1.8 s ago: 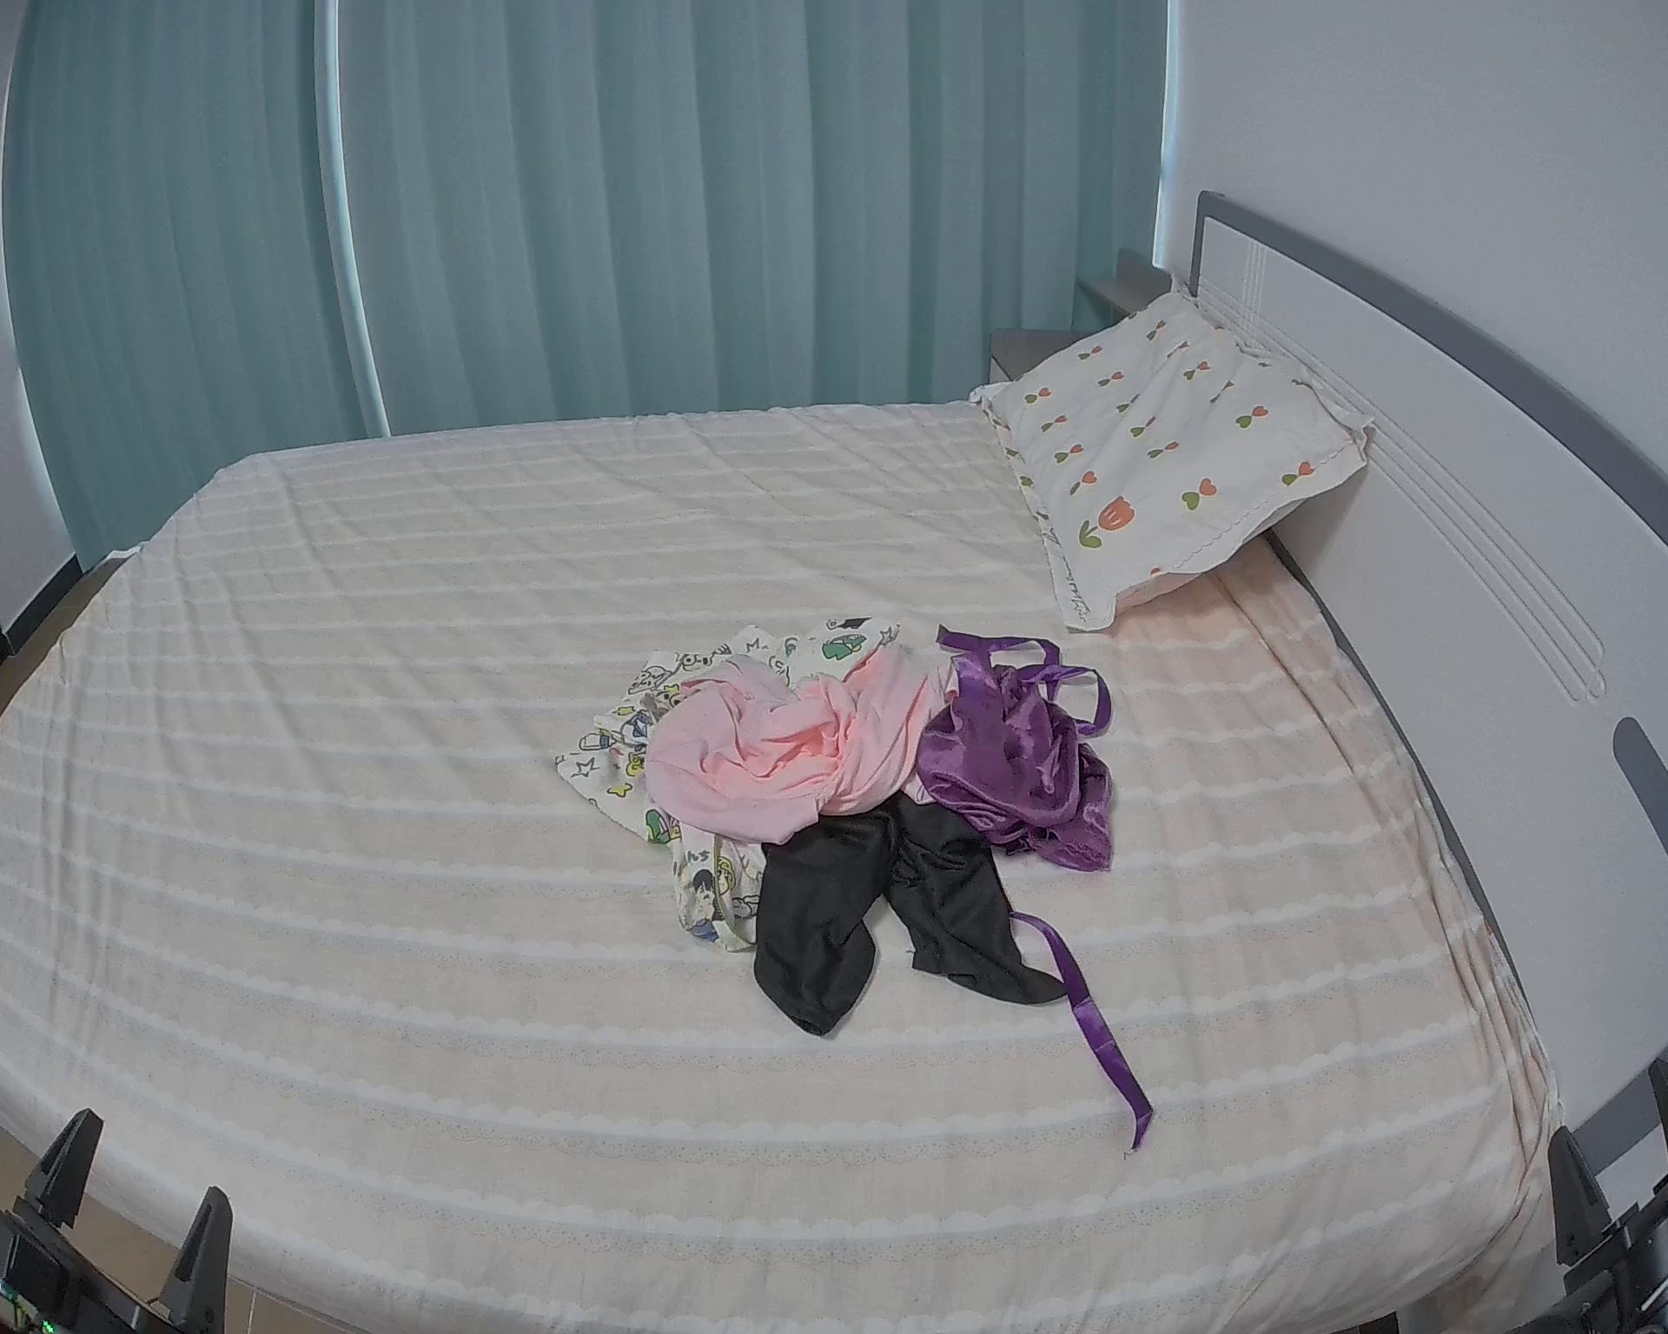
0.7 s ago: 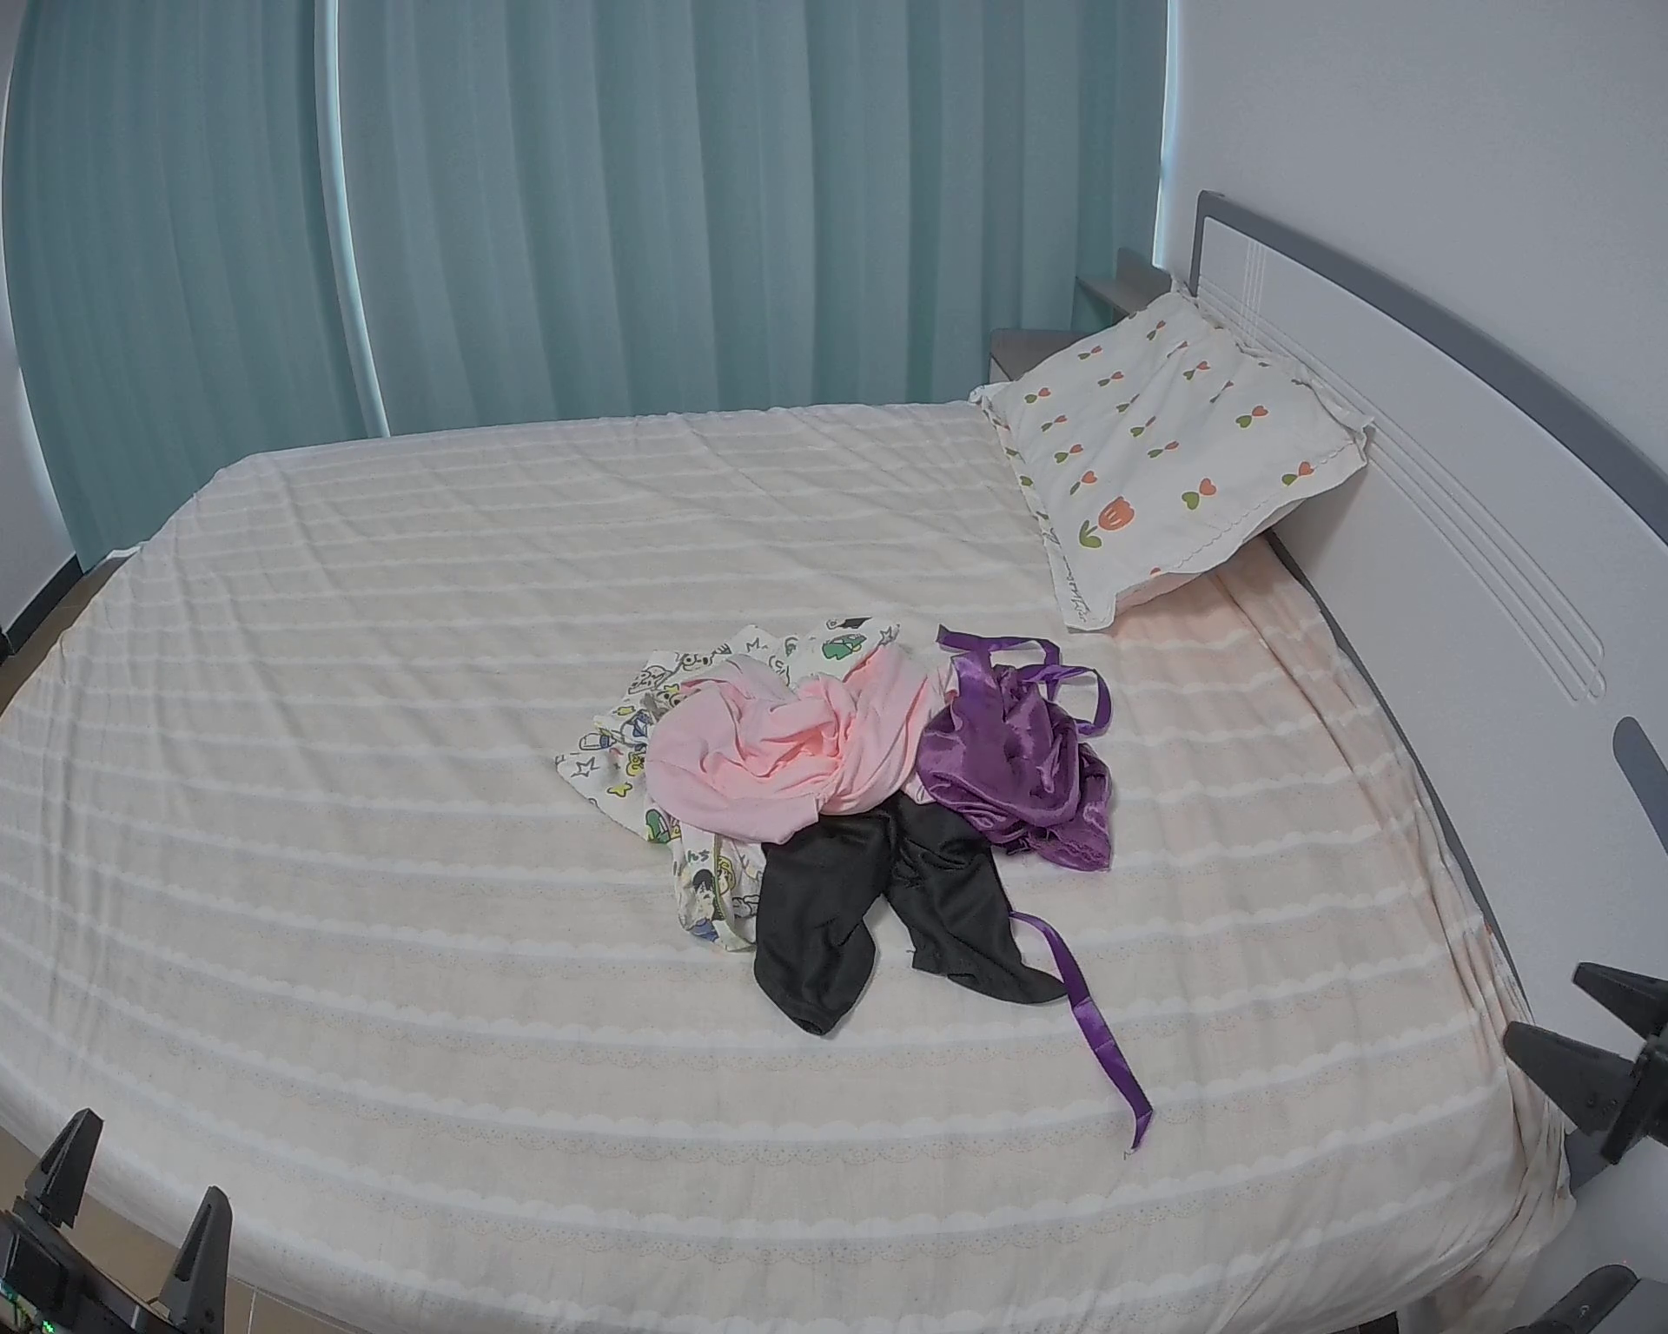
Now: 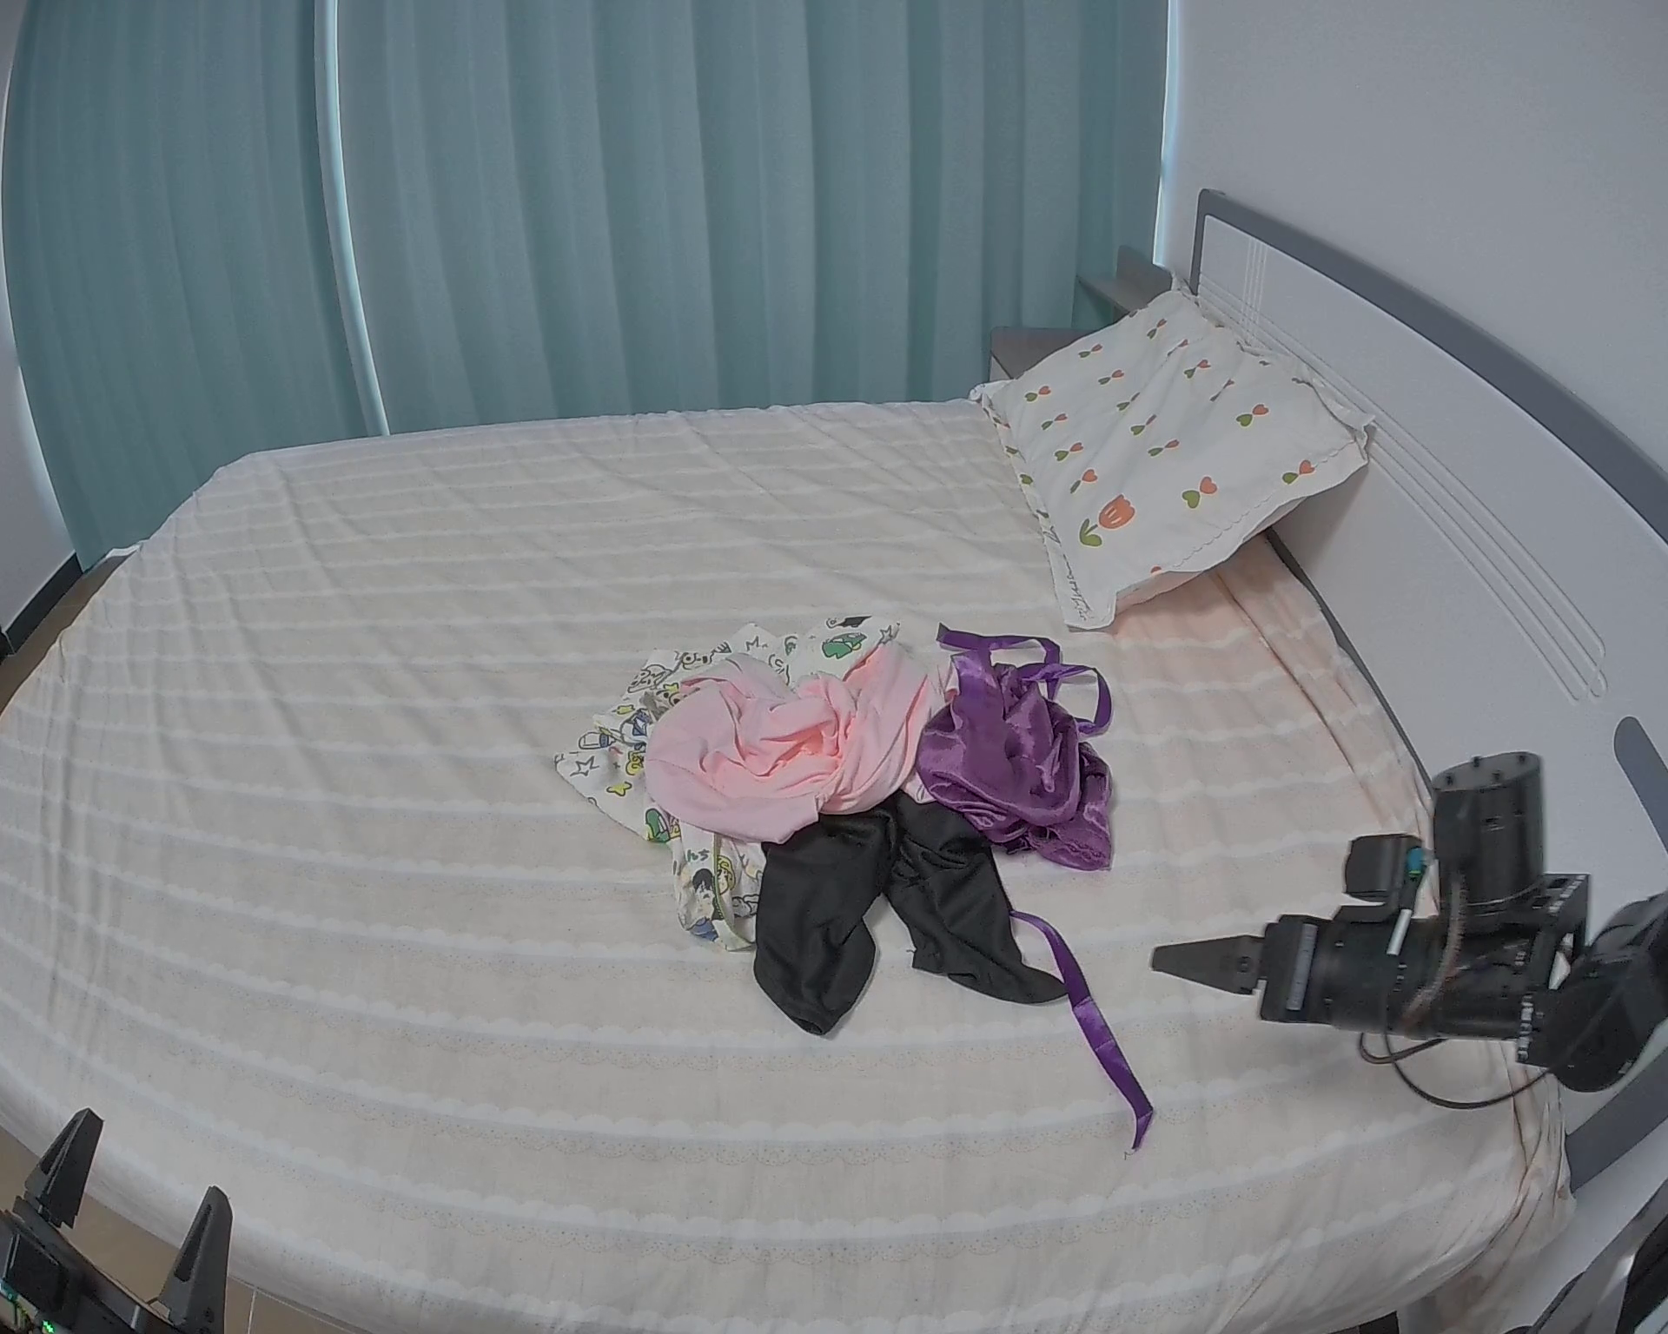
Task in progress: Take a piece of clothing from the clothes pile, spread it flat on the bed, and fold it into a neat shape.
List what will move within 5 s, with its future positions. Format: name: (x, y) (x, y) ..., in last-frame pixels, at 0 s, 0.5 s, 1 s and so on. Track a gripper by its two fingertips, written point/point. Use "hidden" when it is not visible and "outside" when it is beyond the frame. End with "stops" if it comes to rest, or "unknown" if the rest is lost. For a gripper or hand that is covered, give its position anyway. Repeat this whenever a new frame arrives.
black T-shirt: (886, 886) (886, 886) (886, 886) (886, 886) (886, 890) (896, 905) (918, 918) stops
robot's left gripper: (94, 1115)/(214, 1189) (94, 1115)/(215, 1189) (94, 1115)/(215, 1189) (94, 1115)/(215, 1189) (94, 1115)/(215, 1189) (94, 1115)/(215, 1189) (90, 1111)/(217, 1191) (59, 1039)/(168, 1132) (244, 1062)/(357, 1158) (393, 1034)/(511, 1087) (581, 1050)/(719, 1054)
robot's right gripper: (1161, 953)/(1256, 965) (995, 930)/(1099, 964) (933, 967)/(1037, 1005) (943, 928)/(1044, 968) (986, 948)/(995, 952) (1033, 1047)/(1042, 1052) (1067, 1038)/(1075, 1044) (1065, 1043)/(1073, 1048) (1064, 1044)/(1072, 1050) (1065, 1043)/(1073, 1049) (1064, 1025)/(1072, 1031)

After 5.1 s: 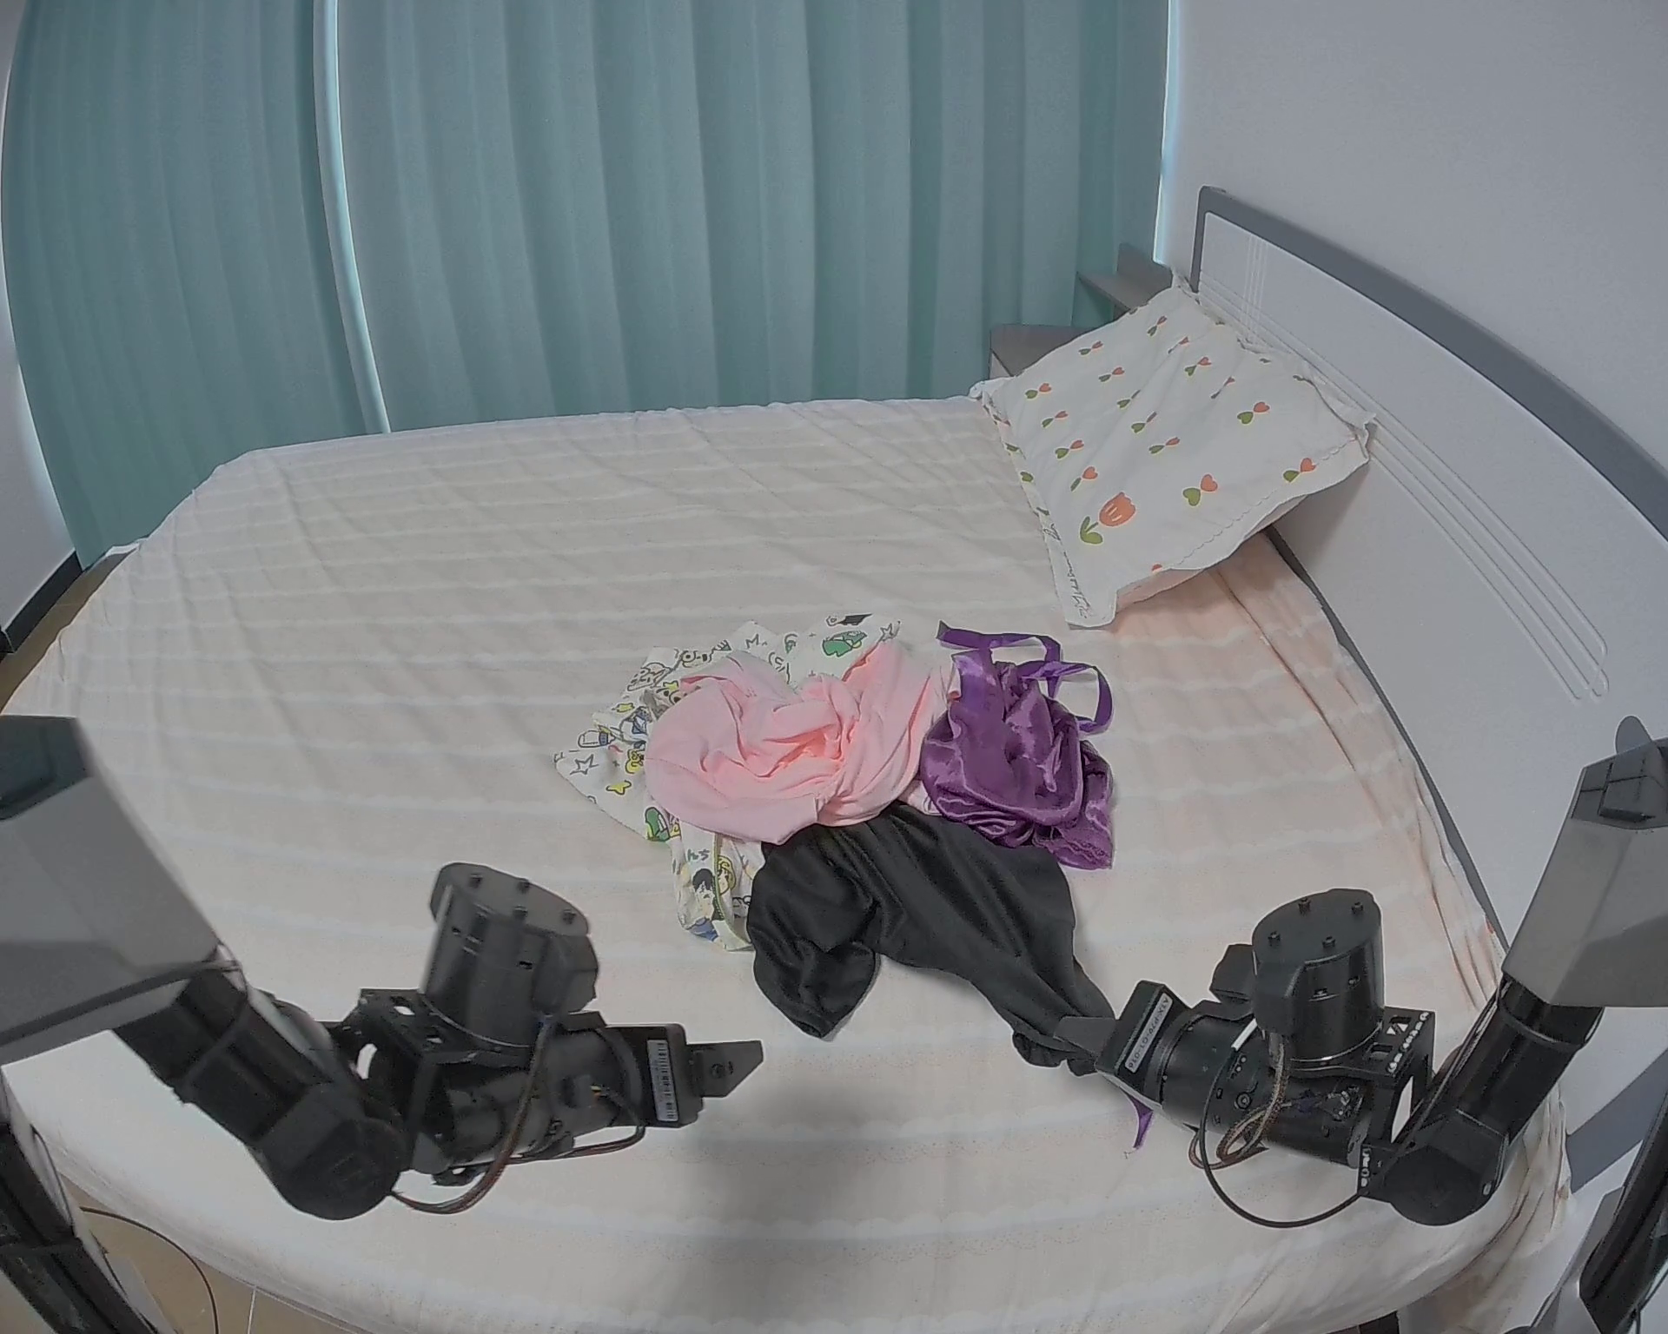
black T-shirt: (925, 920) (925, 920) (925, 920) (925, 920) (925, 907) (910, 885) (890, 937) (876, 961) (873, 951) (873, 939) (890, 930)
robot's left gripper: (611, 1049)/(749, 1049) (701, 1018)/(826, 992) (763, 986)/(878, 960) (797, 990)/(815, 987) (775, 940)/(783, 937) (673, 698)/(681, 691) (617, 770)/(625, 764) (631, 827)/(638, 821) (629, 860)/(637, 854) stops
robot's right gripper: (1064, 1025)/(1072, 1031) (1064, 1026)/(1071, 1031) (1062, 1023)/(1070, 1029) (1060, 1024)/(1068, 1029) (1055, 982)/(1062, 988) (1108, 707)/(1112, 715) (1093, 781)/(1098, 788) (1062, 859)/(1067, 864) (1061, 864)/(1067, 869) (1067, 854)/(1073, 860) (1076, 843)/(1081, 849)

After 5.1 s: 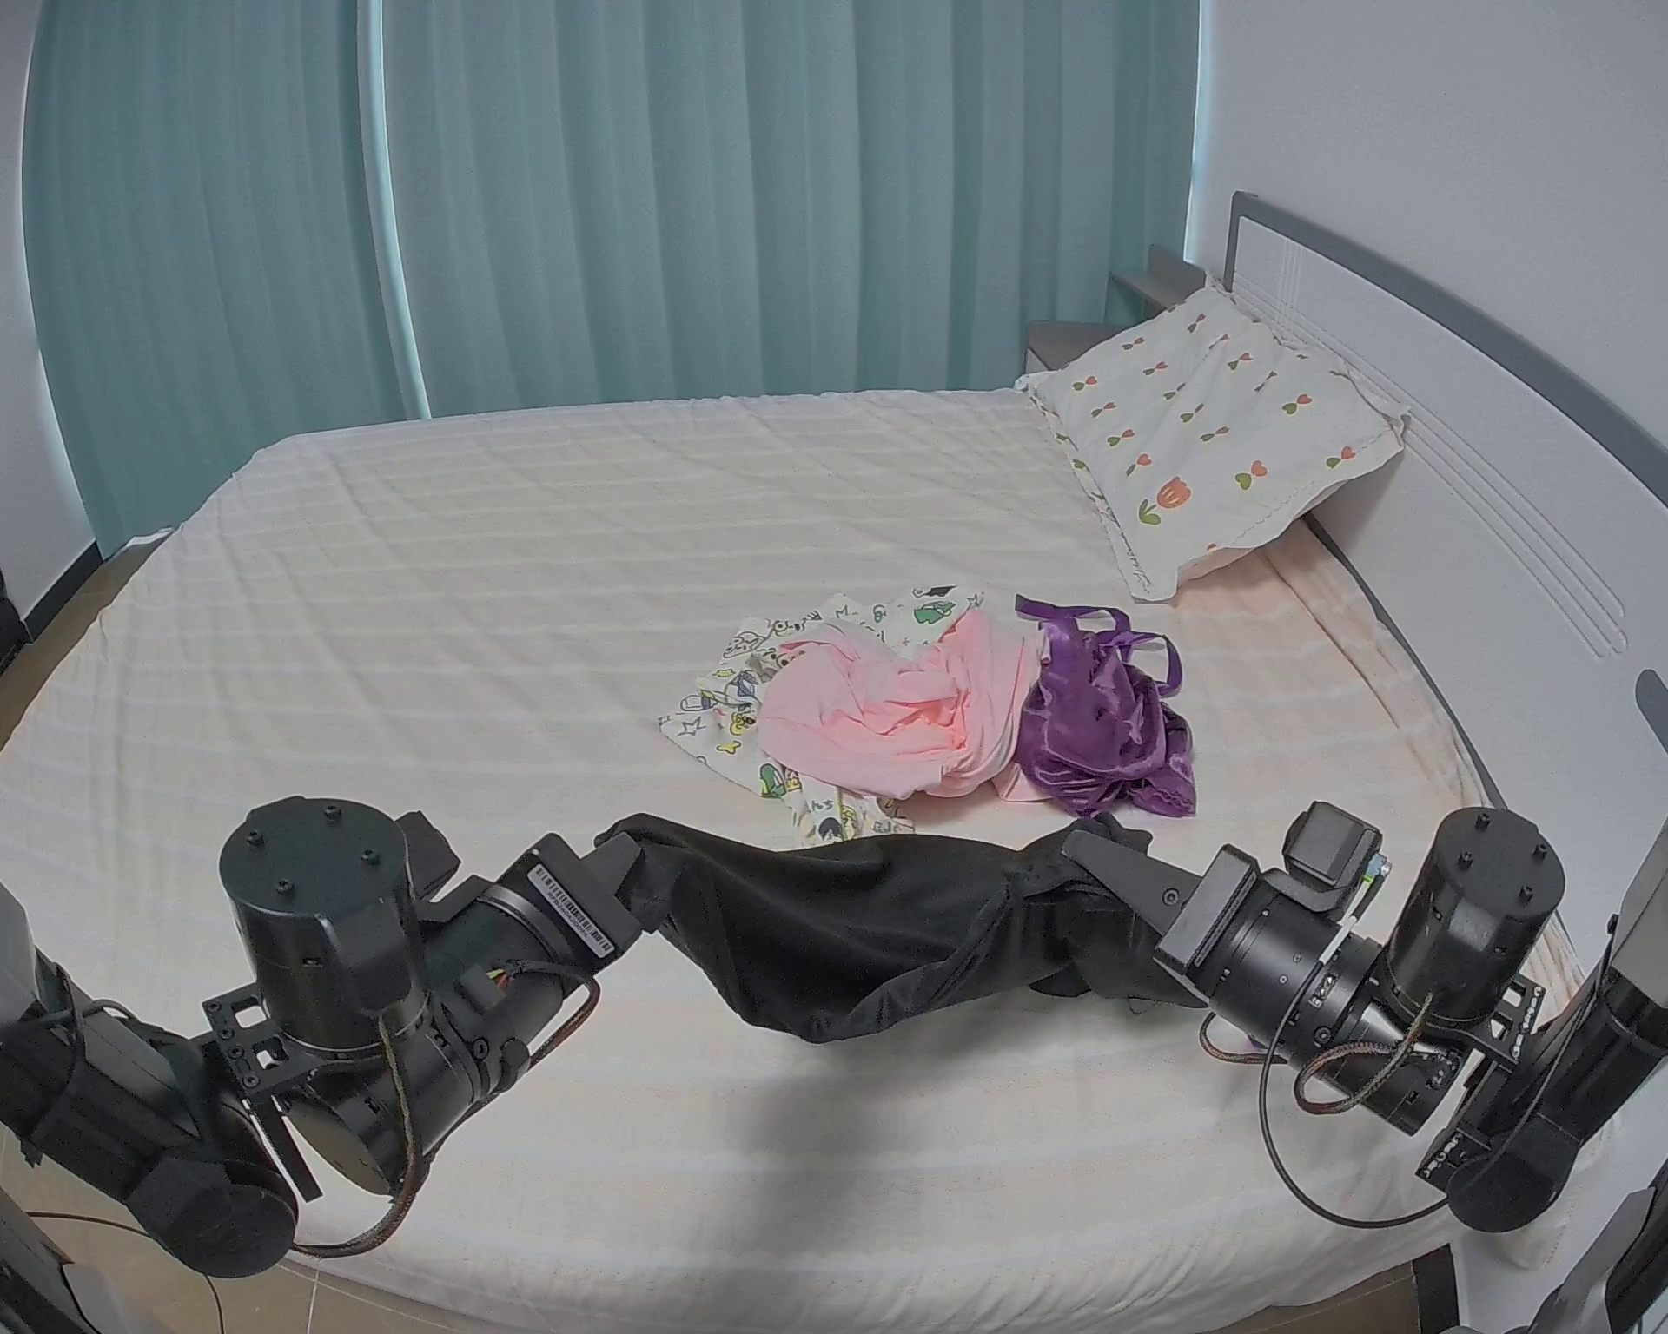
black T-shirt: (894, 928) (902, 948) (905, 963) (909, 977) (911, 988) (922, 988) (939, 980) (944, 963) (957, 879) (938, 795) (912, 795)
robot's left gripper: (618, 852)/(625, 846) (611, 840)/(619, 834) (613, 838)/(620, 832) (615, 845)/(622, 839) (614, 856)/(621, 850) (614, 866)/(621, 860) (629, 884)/(637, 879) (648, 880)/(657, 874) (554, 735)/(560, 727) (481, 552)/(488, 542) (561, 566)/(568, 558)
robot's right gripper: (1077, 841)/(1083, 847) (1090, 834)/(1095, 840) (1093, 832)/(1098, 838) (1096, 828)/(1101, 834) (1093, 830)/(1098, 836) (1096, 830)/(1101, 836) (1107, 847)/(1112, 853) (1152, 850)/(1155, 853) (1312, 633)/(1309, 642) (1348, 237)/(1348, 252) (1203, 372)/(1207, 383)

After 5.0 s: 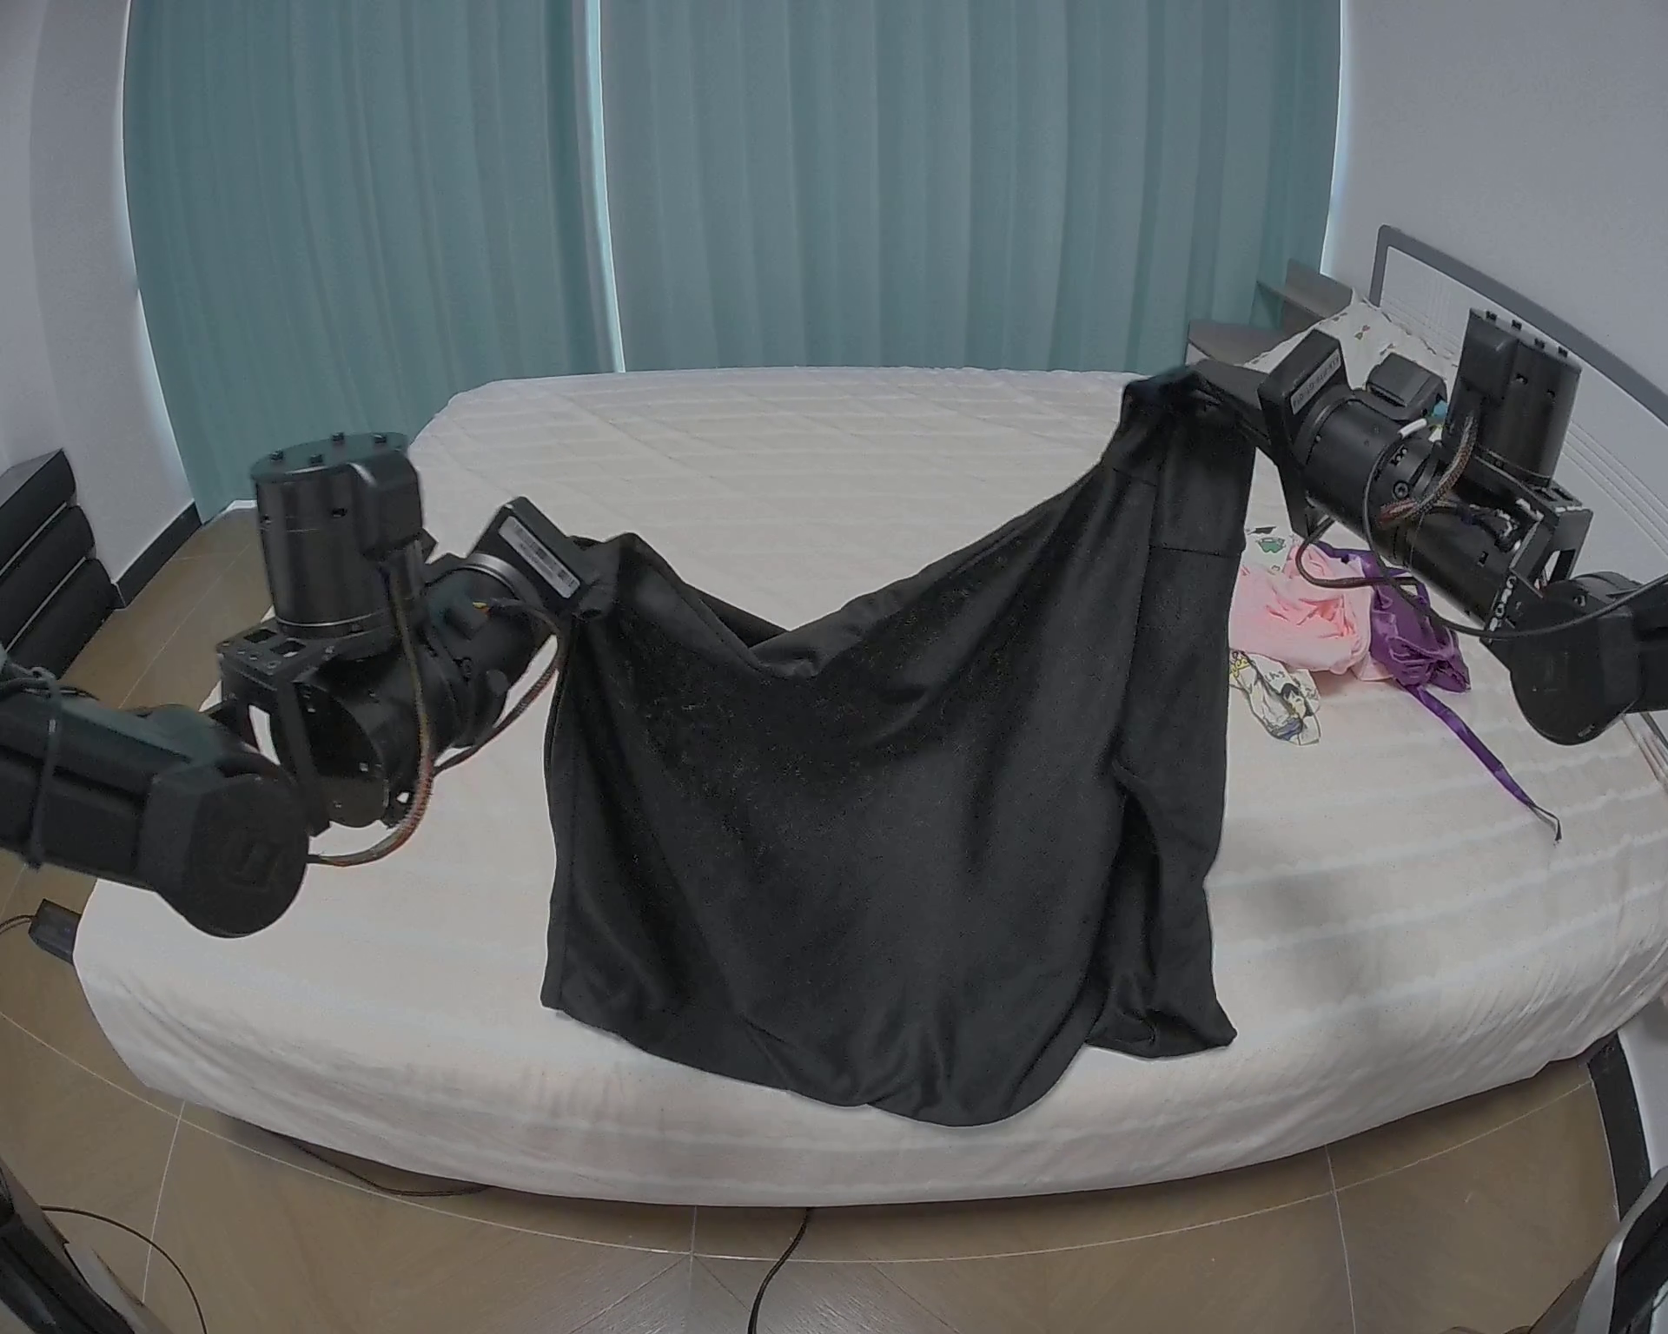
black T-shirt: (912, 795) (912, 894) (904, 982) (904, 1040) (904, 1040) (904, 1040) (906, 1039) (914, 1033) (921, 1029) (928, 1027) (935, 1025)
robot's left gripper: (561, 566)/(568, 558) (602, 631)/(608, 625) (630, 705)/(635, 699) (585, 793)/(659, 726) (499, 820)/(577, 747) (521, 945)/(592, 856) (530, 968)/(600, 878) (531, 991)/(603, 905) (531, 1012)/(603, 928) (531, 1015)/(603, 932) (525, 1000)/(595, 911)
robot's right gripper: (1203, 372)/(1207, 383) (1171, 470)/(1175, 480) (1144, 587)/(1149, 595) (1110, 633)/(1168, 711) (1134, 733)/(1204, 797) (1057, 840)/(1151, 875) (1074, 894)/(1102, 900) (1147, 868)/(1152, 869) (1251, 830)/(1255, 832) (1250, 817)/(1299, 857) (1254, 857)/(1318, 922)

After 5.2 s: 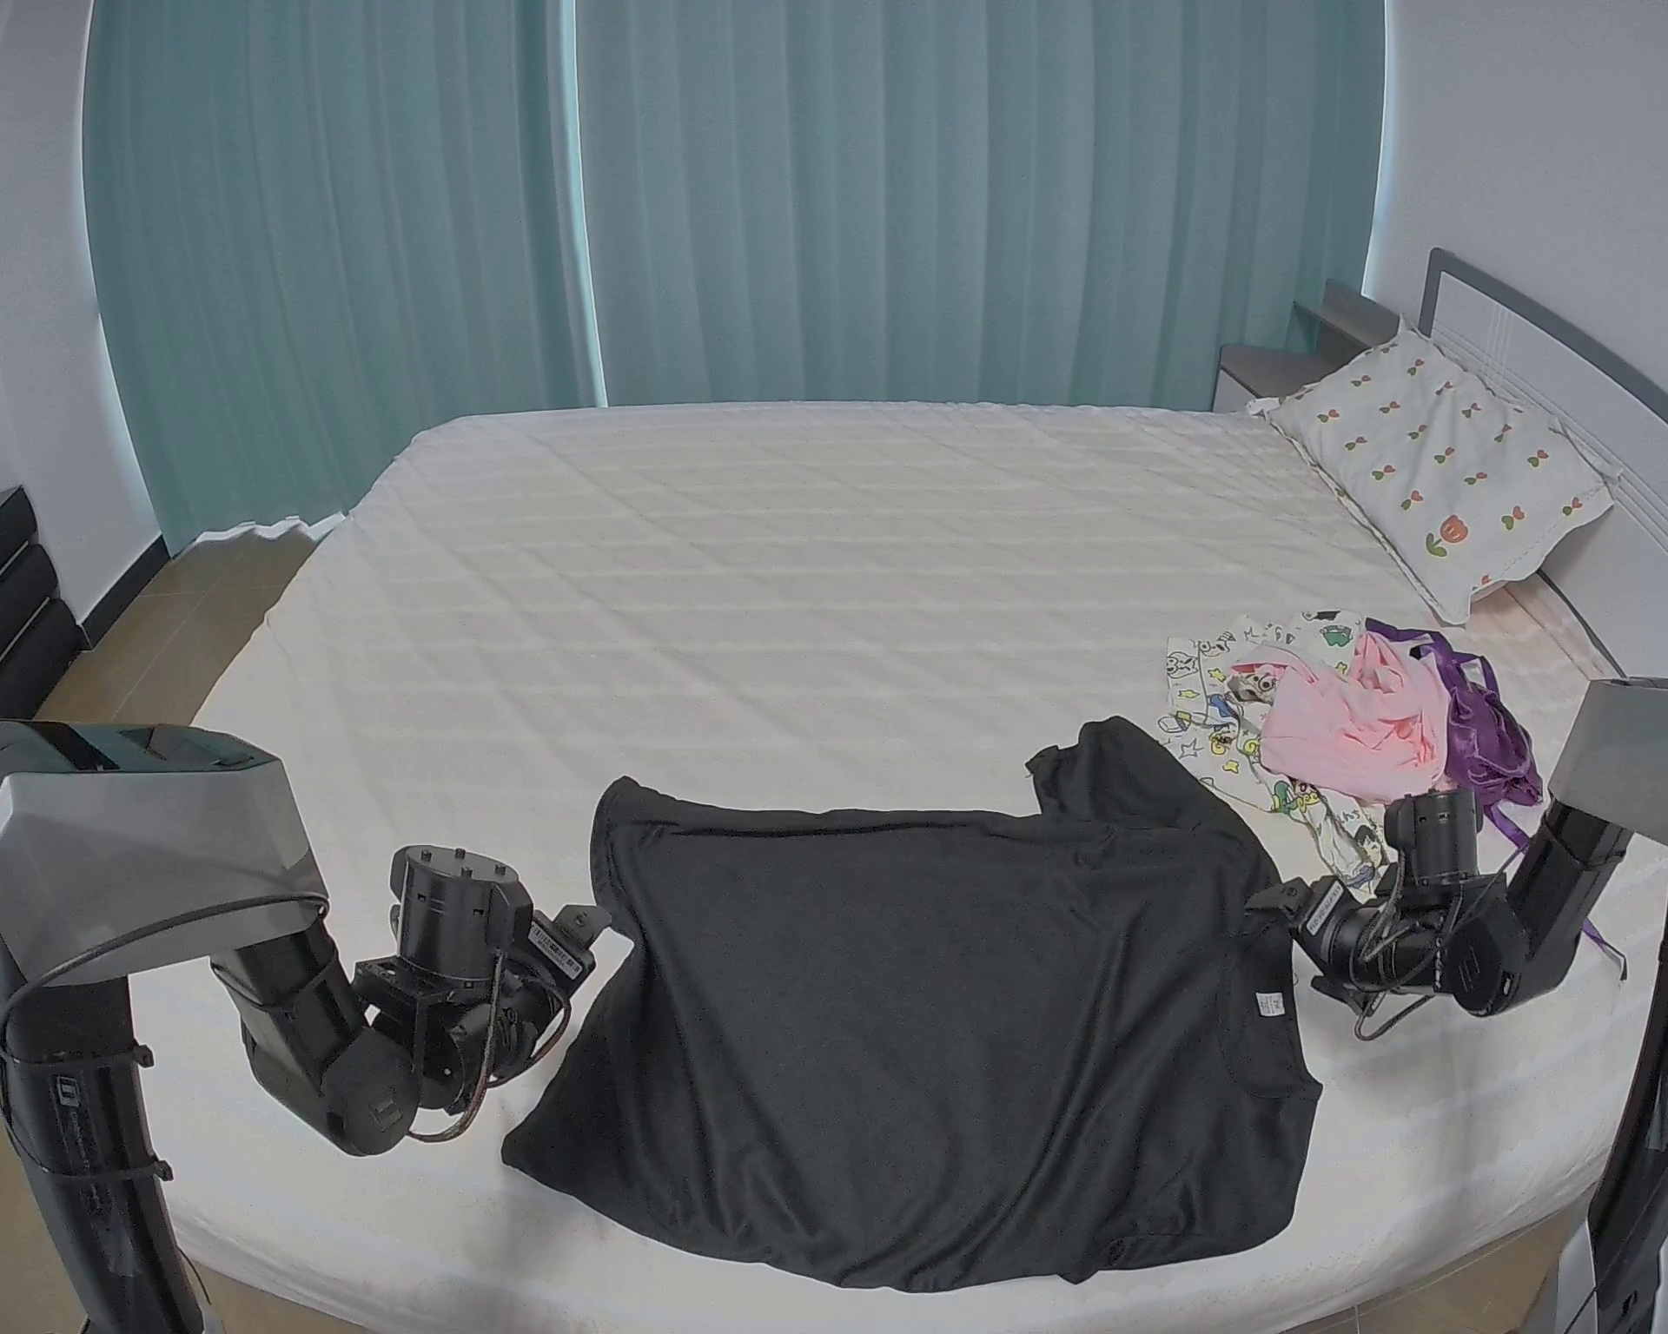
black T-shirt: (938, 1024) (941, 973) (943, 933) (941, 934) (932, 938) (929, 938) (927, 913) (923, 887) stops
robot's left gripper: (530, 1007)/(602, 918) (527, 1078)/(606, 995) (535, 1070)/(623, 1001) (561, 1052)/(575, 1043) (506, 1130)/(512, 1127) (506, 1130)/(512, 1128) (503, 1059)/(508, 1056) stops
robot's right gripper: (1254, 903)/(1316, 975) (1231, 955)/(1290, 1027) (1228, 966)/(1287, 1038) (1220, 979)/(1283, 1045) (1212, 1053)/(1286, 1095) (1213, 1043)/(1263, 1070) (1268, 907)/(1271, 910) (1228, 832)/(1234, 837) (1210, 820)/(1268, 875) (1180, 922)/(1243, 974) (1116, 969)/(1192, 1007)

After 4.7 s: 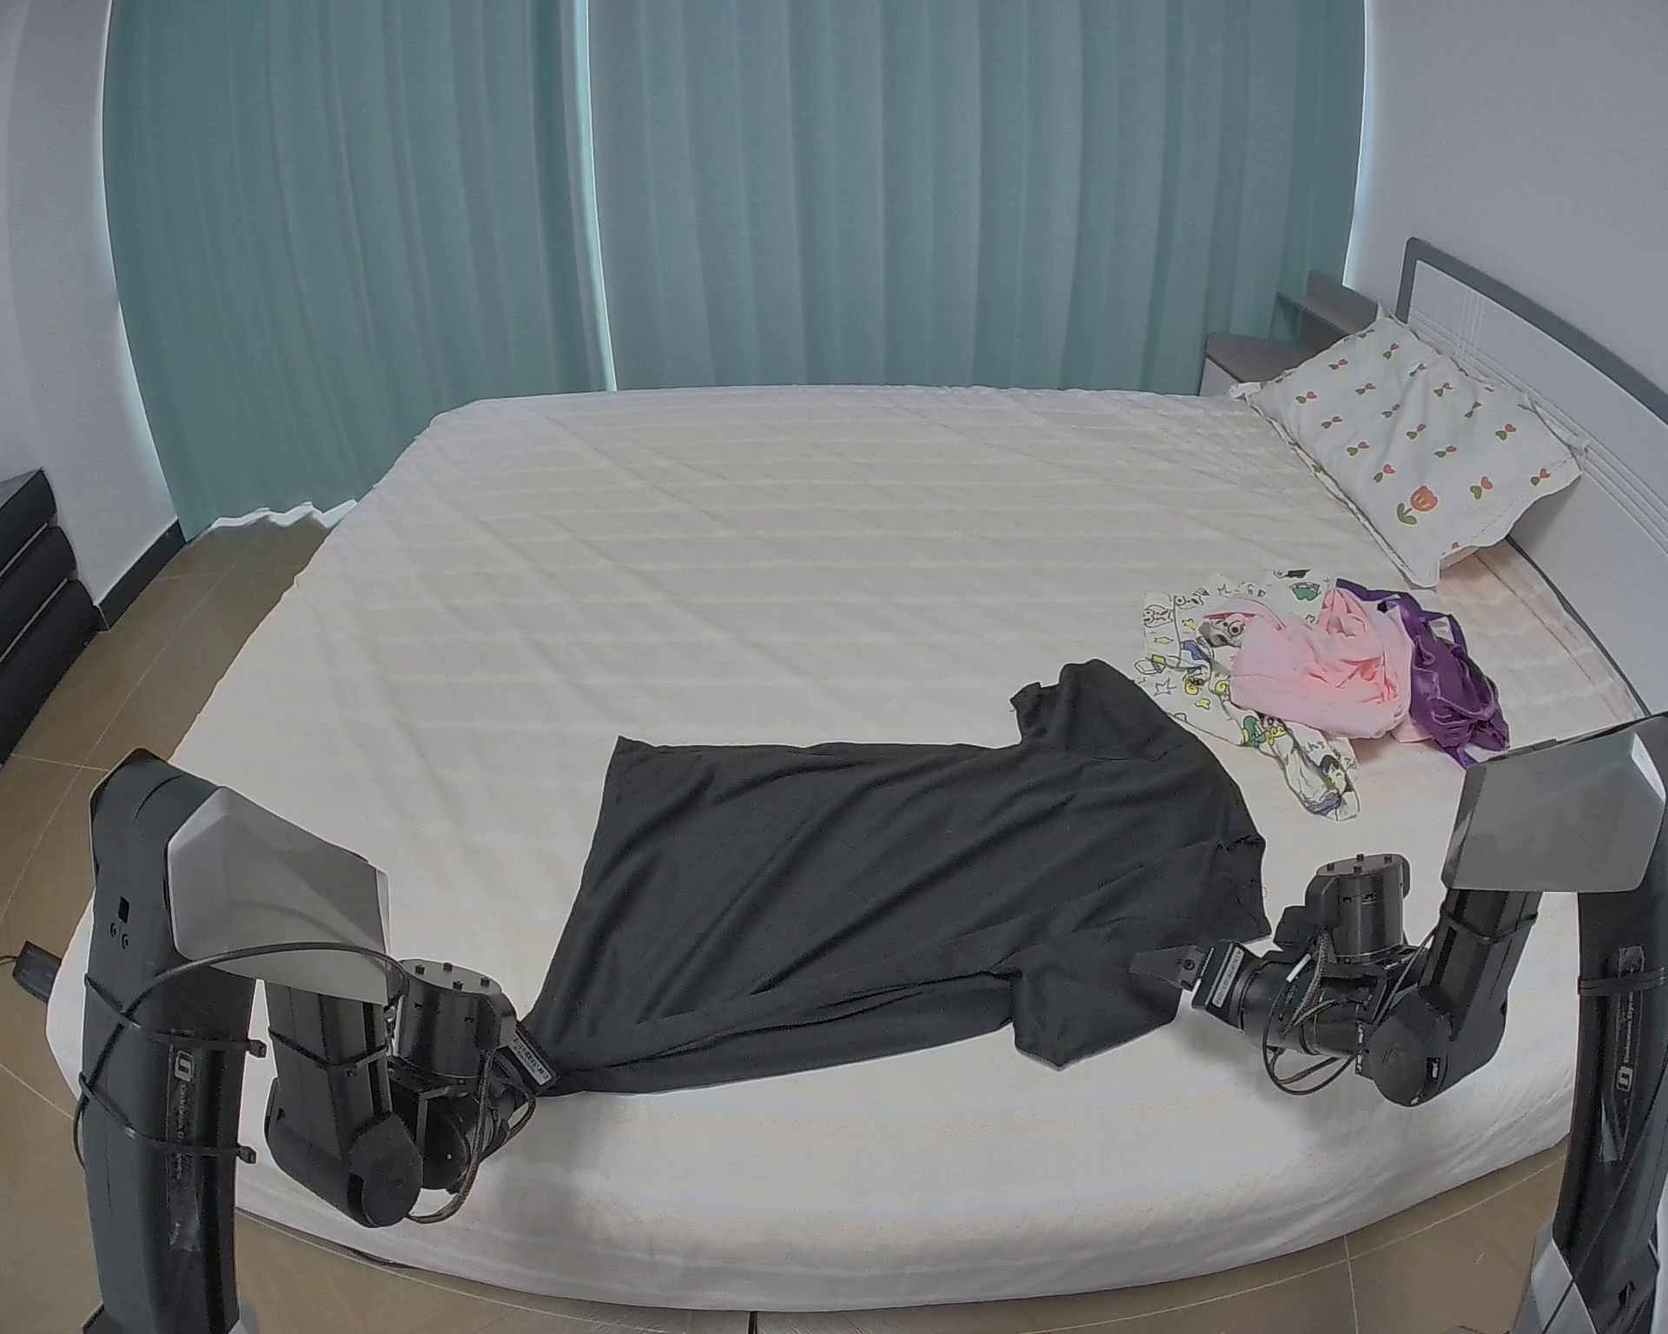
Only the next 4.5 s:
black T-shirt: (920, 886) (920, 886) (923, 891) (921, 933) (920, 974) (918, 1001) (917, 1012) (916, 1013) (915, 1014) (954, 1017)
robot's left gripper: (508, 1057)/(513, 1053) (509, 1056)/(514, 1052) (507, 1058)/(512, 1054) (481, 1104)/(487, 1102) (471, 1183)/(478, 1183) (480, 1235)/(491, 1235) (422, 1210)/(550, 1205) (414, 1056)/(522, 1005) (438, 1057)/(538, 997) (440, 1059)/(540, 999)
robot's right gripper: (1142, 958)/(1212, 1003) (1103, 963)/(1178, 998) (1164, 1012)/(1168, 1014) (1257, 1044)/(1262, 1045) (1309, 1091)/(1314, 1091) (1324, 1125)/(1329, 1125) (1278, 1115)/(1366, 1119) (1247, 999)/(1320, 1042) (1221, 1011)/(1292, 1055) (1219, 1019)/(1291, 1062)

